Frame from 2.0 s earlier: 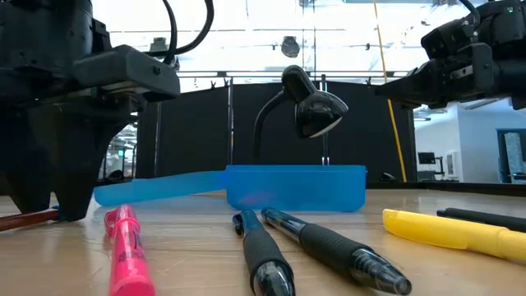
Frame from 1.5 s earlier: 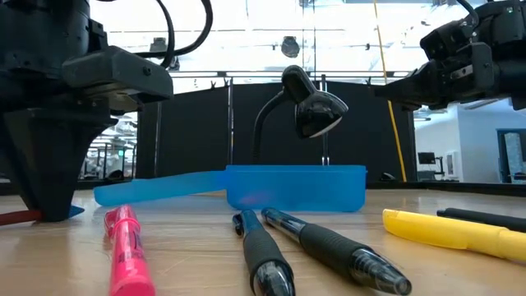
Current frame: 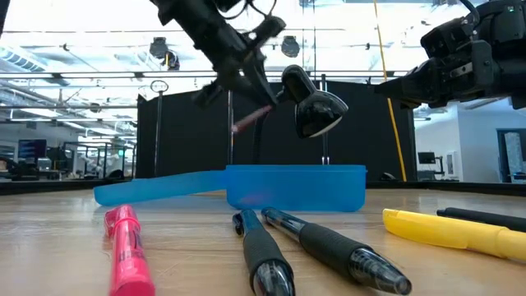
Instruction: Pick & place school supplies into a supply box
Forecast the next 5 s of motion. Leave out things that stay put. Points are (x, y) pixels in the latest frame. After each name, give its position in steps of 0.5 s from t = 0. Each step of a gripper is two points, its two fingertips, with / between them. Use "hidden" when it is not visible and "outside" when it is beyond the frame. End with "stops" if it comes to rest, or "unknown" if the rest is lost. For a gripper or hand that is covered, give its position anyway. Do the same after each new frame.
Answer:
red pencil with blue eraser cap: (253, 118) (277, 162) (275, 172) (273, 178) (267, 185) (263, 191) hidden hidden hidden hidden hidden
robot's left gripper: (275, 111)/(277, 109) (290, 152)/(292, 151) (286, 163)/(288, 162) (281, 166)/(283, 165) (279, 185)/(281, 185) (284, 183)/(292, 179) (285, 177)/(298, 170) (258, 117)/(262, 113) (288, 113)/(288, 113) (332, 149)/(332, 149) (327, 173)/(328, 173)

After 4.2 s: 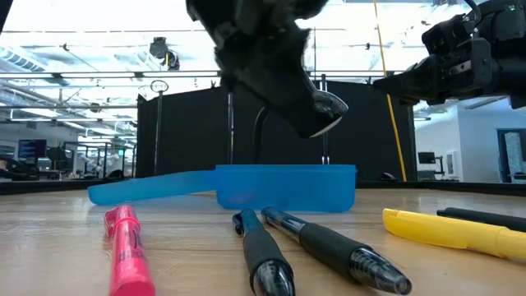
blue plastic supply box: (253, 187) (253, 187) (260, 187) stops
robot's left gripper: (319, 123)/(319, 122) (326, 169)/(326, 169) (330, 188)/(330, 188) (318, 188)/(319, 188) outside (174, 13)/(173, 13) (139, 40)/(138, 39) (136, 89)/(135, 88) (135, 95)/(134, 95) (122, 115)/(120, 114) (119, 120)/(117, 119)
robot's right gripper: (382, 100)/(382, 100) (382, 101)/(382, 101) (382, 101)/(382, 101) (382, 102)/(382, 102) (382, 100)/(382, 100) (383, 104)/(383, 104) (379, 80)/(379, 80) (362, 65)/(362, 65) (371, 15)/(371, 15) (375, 30)/(375, 30) (472, 98)/(472, 98)

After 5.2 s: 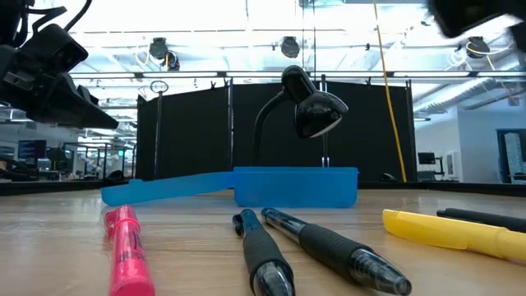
black marker: (497, 221) (497, 221) (497, 221) (496, 221) (495, 221) (493, 221) (487, 222) (459, 98) (308, 60) (273, 118) (293, 157)
robot's left gripper: (118, 123)/(115, 122) (115, 130)/(115, 129) (124, 131)/(123, 131) (127, 133)/(125, 132) (127, 132)/(125, 132) (128, 128)/(127, 128) (128, 128)/(127, 128) (128, 128)/(127, 128) (130, 125)/(129, 124) (129, 126)/(128, 126) (131, 121)/(130, 121)
robot's right gripper: outside outside outside outside outside outside outside (451, 96)/(453, 98) (291, 56)/(294, 59) (276, 130)/(278, 131) (292, 163)/(294, 164)

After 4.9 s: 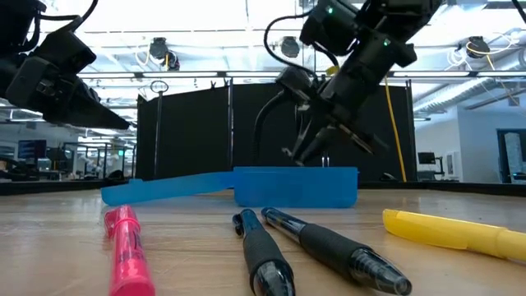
robot's left gripper: (130, 124)/(129, 124) (133, 113)/(132, 112) (129, 113)/(128, 112) (129, 114)/(127, 113) (128, 115)/(126, 114) (130, 120)/(129, 119) (117, 100)/(116, 99) (165, 48)/(165, 47) outside (159, 98)/(161, 98) (75, 135)/(158, 128)
robot's right gripper: (293, 163)/(294, 164) (295, 169)/(297, 170) (287, 198)/(292, 202) (279, 188)/(287, 194) (281, 116)/(286, 124) (320, 98)/(320, 99) (368, 119)/(368, 119) (396, 134)/(396, 134) (405, 136)/(405, 136) (407, 119)/(407, 119) (407, 118)/(407, 118)

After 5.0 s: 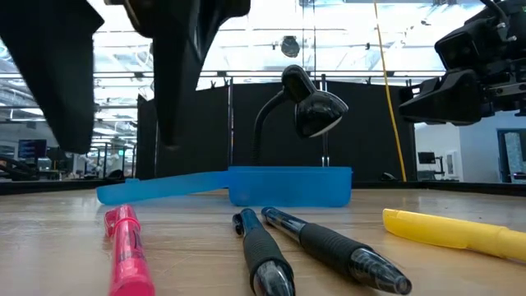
pink highlighter: (128, 251) (128, 251) (97, 249) (134, 213) (220, 155) (269, 133) (262, 164) (258, 185) (258, 192) stops
robot's left gripper: (75, 135)/(158, 128) (63, 231)/(163, 220) outside (70, 247)/(79, 247) (237, 90)/(241, 90) (263, 142)/(265, 142) (255, 180)/(258, 180) (262, 181)/(268, 181) (262, 164)/(277, 163) outside (169, 33)/(169, 33)
robot's right gripper: (407, 118)/(407, 118) (406, 114)/(406, 114) (406, 114)/(406, 114) (406, 114)/(406, 114) (406, 114)/(406, 114) (406, 114)/(406, 114) (406, 115)/(406, 115) (406, 114)/(406, 114) (407, 116)/(407, 116) (431, 135)/(431, 135) (418, 67)/(418, 67)

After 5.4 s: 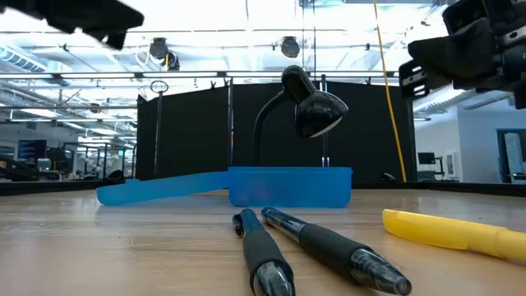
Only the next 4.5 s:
yellow highlighter: (470, 236) (470, 236) (470, 236) (470, 236) (470, 236) (470, 236) (470, 234) (457, 201) (377, 99) (283, 57)
robot's left gripper: (143, 12)/(142, 12) (96, 40)/(96, 40) (126, 63)/(126, 63) (122, 93)/(120, 94) (128, 77)/(127, 77) (132, 80)/(131, 81) (134, 73)/(133, 73) stops
robot's right gripper: (415, 53)/(415, 53) (386, 11)/(386, 11) outside outside outside outside outside outside (372, 42)/(376, 45) (271, 60)/(274, 62)

